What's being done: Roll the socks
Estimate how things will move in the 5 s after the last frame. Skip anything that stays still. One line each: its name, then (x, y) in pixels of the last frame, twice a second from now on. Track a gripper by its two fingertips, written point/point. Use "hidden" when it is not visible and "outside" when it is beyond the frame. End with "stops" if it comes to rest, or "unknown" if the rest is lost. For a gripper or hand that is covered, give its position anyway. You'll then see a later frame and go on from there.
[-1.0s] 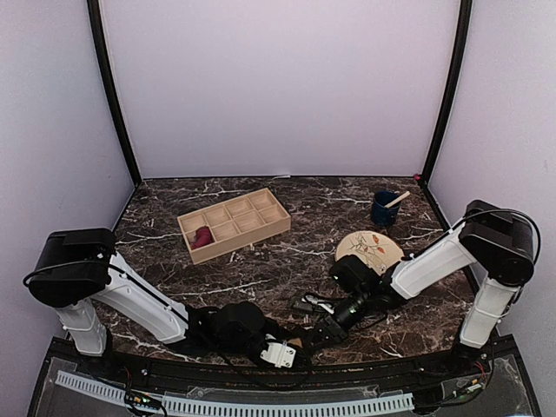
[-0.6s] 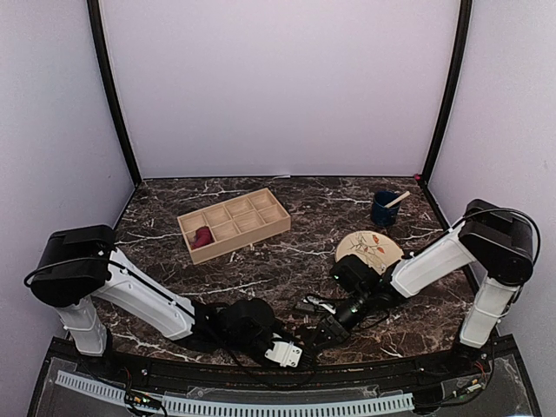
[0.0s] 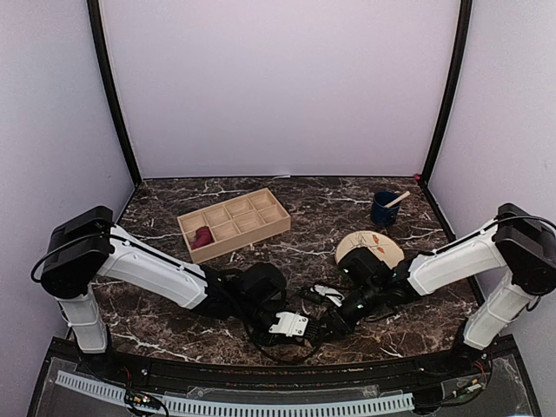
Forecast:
brown patterned socks: (297, 335) (297, 334) (296, 334) (280, 287) (220, 208) (195, 208) (193, 217) (195, 225) (196, 226) (195, 219) (196, 217)
robot's left gripper: (297, 334)/(295, 341) (297, 335)/(295, 340) (292, 333)/(291, 338) (272, 286)/(273, 289) (214, 200)/(218, 202) (191, 190)/(196, 193) (186, 198)/(190, 200) (187, 213)/(191, 216) (195, 220)/(199, 223) (193, 216)/(197, 218) (195, 217)/(199, 218)
robot's right gripper: (311, 338)/(315, 332) (322, 330)/(329, 321) (323, 325)/(331, 315) (324, 319)/(332, 309) (321, 316)/(330, 306) (316, 310)/(325, 299) (315, 310)/(324, 299) (315, 310)/(324, 299) (314, 310)/(323, 298) (313, 308)/(322, 297) (310, 306)/(320, 294)

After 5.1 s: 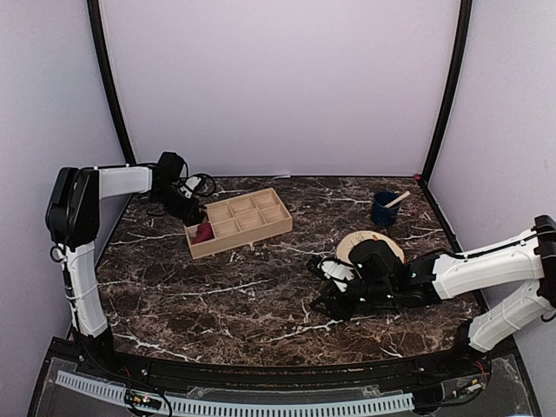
robot's left gripper: (196, 218)/(200, 219) (197, 222)/(201, 223) (198, 223)/(204, 224) (195, 219)/(207, 221) (194, 212)/(207, 214) (197, 202)/(198, 202) (195, 217)/(196, 217) (195, 224)/(195, 224) (194, 215)/(197, 216) (157, 174)/(175, 176) (136, 198)/(161, 197)
robot's right gripper: (311, 306)/(320, 294) (309, 306)/(319, 293) (309, 305)/(319, 293) (310, 306)/(320, 294) (309, 305)/(318, 292) (309, 305)/(318, 292) (309, 305)/(318, 292) (309, 305)/(318, 292) (306, 302)/(316, 289) (309, 251)/(326, 240) (375, 196)/(413, 195)

